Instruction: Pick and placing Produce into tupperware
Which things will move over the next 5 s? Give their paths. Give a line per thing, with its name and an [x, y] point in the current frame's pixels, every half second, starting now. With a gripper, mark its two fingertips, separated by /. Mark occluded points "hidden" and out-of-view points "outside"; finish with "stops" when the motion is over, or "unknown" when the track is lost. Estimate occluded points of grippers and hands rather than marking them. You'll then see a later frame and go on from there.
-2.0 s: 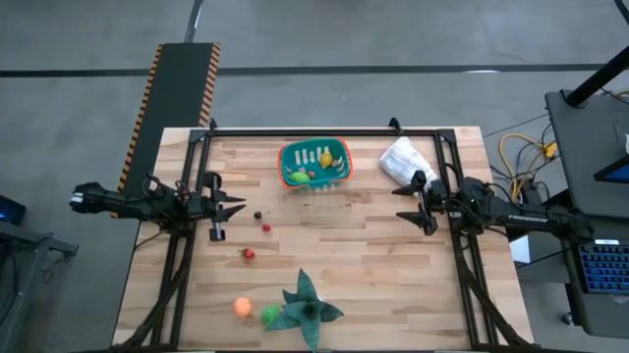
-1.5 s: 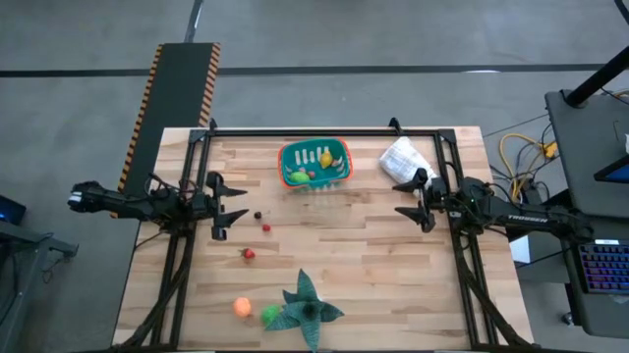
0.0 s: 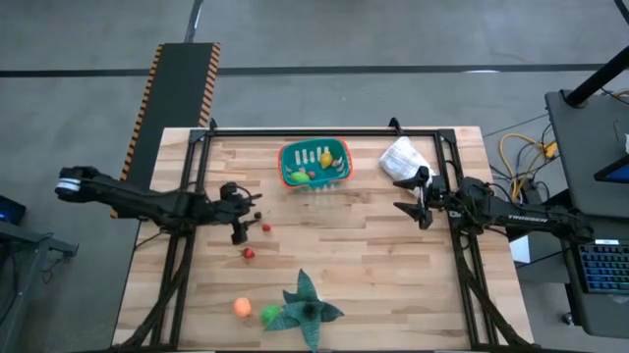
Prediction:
dark berry: [258, 215] [258, 215] hidden hidden hidden hidden hidden hidden hidden [266, 216] [249, 241]
robot's left gripper: [256, 205]/[259, 218] [257, 206]/[260, 219] [260, 208]/[262, 221] [262, 209]/[264, 222] [262, 210]/[264, 223] [262, 214]/[263, 222] [263, 215]/[264, 220] [269, 212]/[269, 217] [273, 204]/[273, 210] [279, 193]/[279, 199] [258, 231]/[255, 237]

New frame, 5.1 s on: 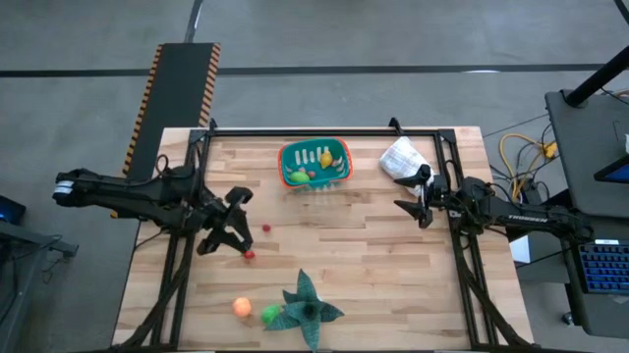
dark berry: [246, 246] [250, 246] [255, 242] [273, 218] [281, 181] [287, 154] [299, 142] [296, 144] [290, 148] hidden hidden
robot's left gripper: [249, 238]/[245, 244] [253, 240]/[250, 246] [254, 239]/[250, 246] [278, 207]/[277, 214] [282, 174]/[281, 181] [291, 148]/[291, 154] [301, 137]/[300, 142] [298, 139]/[297, 144] [290, 145]/[290, 150] [290, 150]/[290, 155] [291, 154]/[290, 159]

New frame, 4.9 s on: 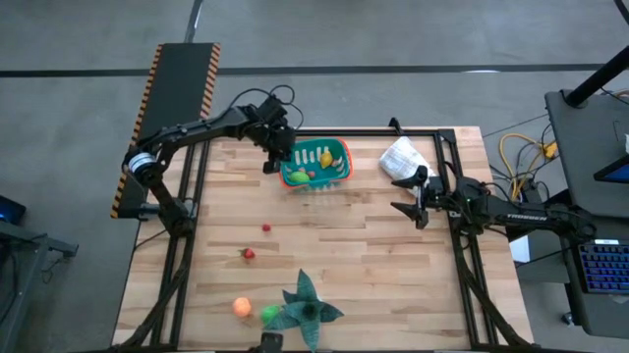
robot's left gripper: [290, 153]/[289, 157] [289, 157]/[289, 162] [289, 157]/[289, 162] [289, 157]/[289, 162] [291, 154]/[290, 162] [292, 146]/[291, 156] [293, 142]/[292, 153] [289, 149]/[287, 161] [282, 166]/[279, 179] [282, 174]/[280, 186] [284, 174]/[281, 194]

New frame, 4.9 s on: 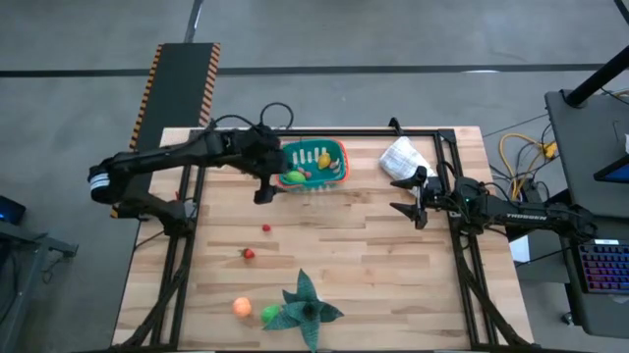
robot's left gripper: [289, 168]/[287, 188] [272, 182]/[272, 203] [264, 197]/[266, 217] [262, 205]/[265, 224] [267, 211]/[270, 230] [268, 215]/[270, 234] [268, 217]/[269, 236] [268, 222]/[269, 234] [268, 223]/[269, 231] stops

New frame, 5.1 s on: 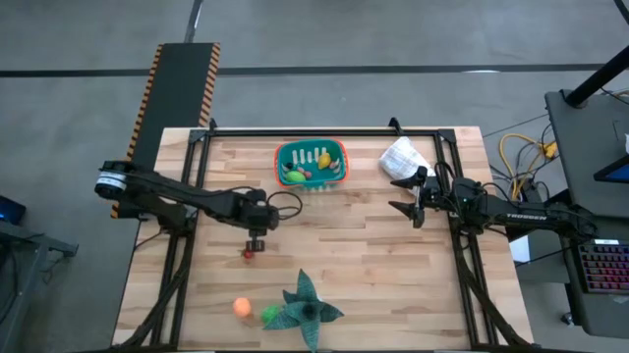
red raspberry: hidden [274, 215] [278, 206] [280, 200] [252, 223] [218, 236] [231, 213] [239, 175] [251, 152] [273, 145] [286, 146]
robot's left gripper: [270, 222]/[270, 226] [275, 210]/[275, 215] [278, 199]/[278, 204] [280, 194]/[280, 198] [254, 216]/[252, 221] [226, 231]/[224, 236] [233, 219]/[232, 224] [246, 166]/[248, 170] [249, 150]/[252, 153] [273, 140]/[275, 144] [285, 143]/[286, 147]

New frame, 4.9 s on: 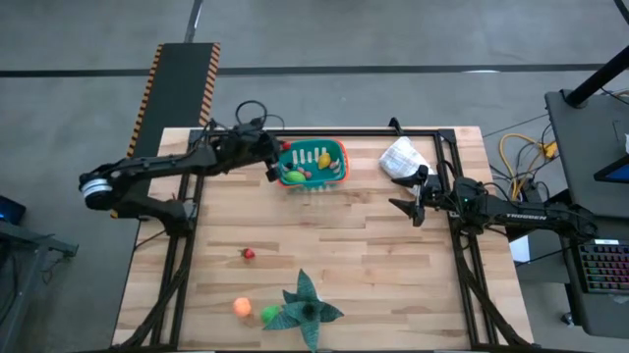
dark berry: [288, 166] [288, 166] [288, 166] [288, 166] hidden hidden hidden hidden [305, 162] stops
red raspberry: [286, 146] hidden hidden hidden [289, 164] [288, 166] hidden hidden [300, 166] stops
robot's left gripper: [285, 142]/[286, 145] [288, 151]/[289, 155] [288, 152]/[289, 156] [288, 152]/[289, 156] [288, 156]/[289, 160] [289, 164]/[289, 168] [289, 164]/[289, 168] [289, 161]/[289, 170] [286, 151]/[287, 161] [265, 155]/[267, 166] [256, 179]/[256, 191]

